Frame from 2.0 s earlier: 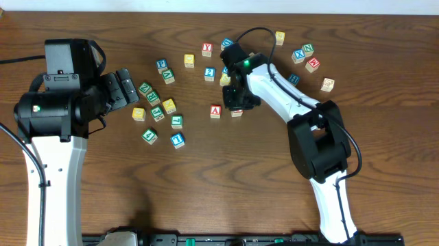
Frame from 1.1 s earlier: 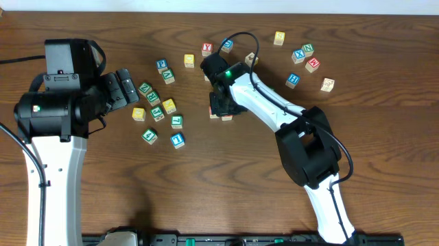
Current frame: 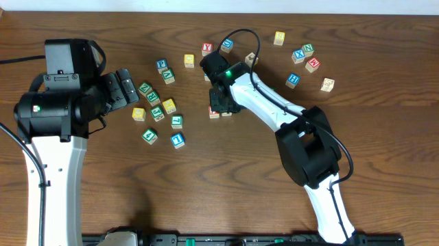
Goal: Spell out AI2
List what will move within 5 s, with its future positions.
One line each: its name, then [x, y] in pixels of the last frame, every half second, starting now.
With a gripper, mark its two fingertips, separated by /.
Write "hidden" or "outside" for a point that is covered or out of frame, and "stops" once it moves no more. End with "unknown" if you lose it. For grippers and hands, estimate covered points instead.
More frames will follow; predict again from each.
robot's right gripper: [224, 107]/[230, 106] [222, 107]/[233, 106] [224, 107]/[235, 106] [221, 89]/[235, 88] [211, 68]/[226, 67] [207, 57]/[220, 56] [205, 65]/[216, 64] [204, 67]/[215, 66] [205, 69]/[215, 68] [207, 71]/[215, 70] [208, 71]/[215, 71]

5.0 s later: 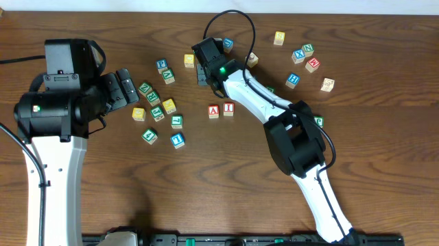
blue number 2 block: hidden hidden hidden hidden [244, 101] [245, 105] [245, 107] [244, 109] stops
robot's right gripper: [208, 71]/[215, 71] [208, 69]/[215, 69] [217, 54]/[224, 53] [232, 78]/[239, 78] [240, 96]/[247, 96] [242, 103]/[249, 103] [243, 103]/[250, 103] [241, 104]/[248, 104] [238, 106]/[250, 107] [238, 104]/[250, 104] [233, 94]/[240, 94]

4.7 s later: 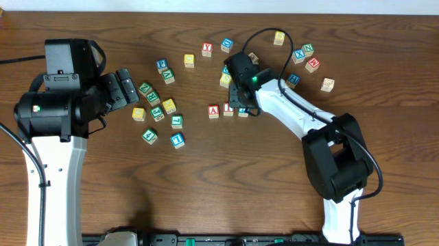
red letter A block: [213, 111] [213, 111] hidden hidden hidden hidden hidden hidden [224, 110] stops
robot's right gripper: [237, 98]/[251, 99] [222, 94]/[225, 94] [202, 99]/[202, 99] [201, 109]/[201, 109] [207, 108]/[207, 108] [211, 107]/[211, 107] [212, 108]/[212, 108] [216, 107]/[216, 107] [221, 90]/[225, 90] [249, 99]/[249, 99] [252, 107]/[252, 107]

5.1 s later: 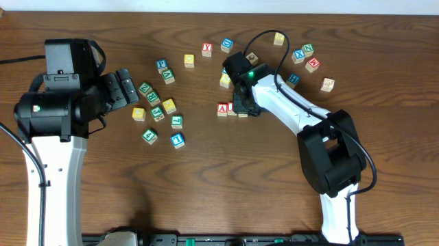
red letter I block: [233, 109] [232, 108] [231, 108] [230, 108] [230, 108] [230, 108] [230, 108] [230, 108] [230, 109] [230, 108] [230, 99]
robot's right gripper: [252, 107]/[252, 107] [251, 106]/[251, 106] [249, 105]/[249, 105] [241, 88]/[242, 88] [234, 89]/[234, 89] [230, 92]/[230, 92] [229, 97]/[229, 97] [230, 98]/[230, 98] [230, 99]/[230, 99] [231, 99]/[231, 99] [227, 89]/[229, 89]

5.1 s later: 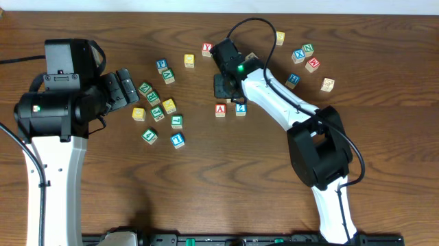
red letter I block: [230, 96] [231, 96] [231, 96] [231, 96] [231, 96] [231, 98] [232, 103] [232, 104] [232, 107] stops
robot's right gripper: [226, 91]/[228, 91] [225, 85]/[227, 85] [230, 81]/[230, 81] [230, 81]/[230, 81] [230, 85]/[230, 85] [230, 88]/[230, 88] [231, 93]/[231, 93] [231, 93]/[231, 93] [231, 97]/[231, 97] [231, 98]/[231, 98] [229, 100]/[229, 100]

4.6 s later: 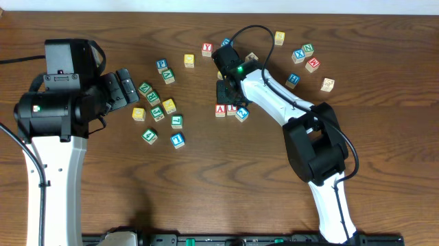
robot's right gripper: [231, 98]/[231, 98] [228, 100]/[228, 100] [228, 93]/[228, 93] [240, 100]/[240, 100] [242, 102]/[242, 102] [230, 108]/[230, 108] [230, 113]/[230, 113] [228, 112]/[228, 112] [229, 112]/[229, 112] [232, 115]/[232, 115] [235, 120]/[235, 120]

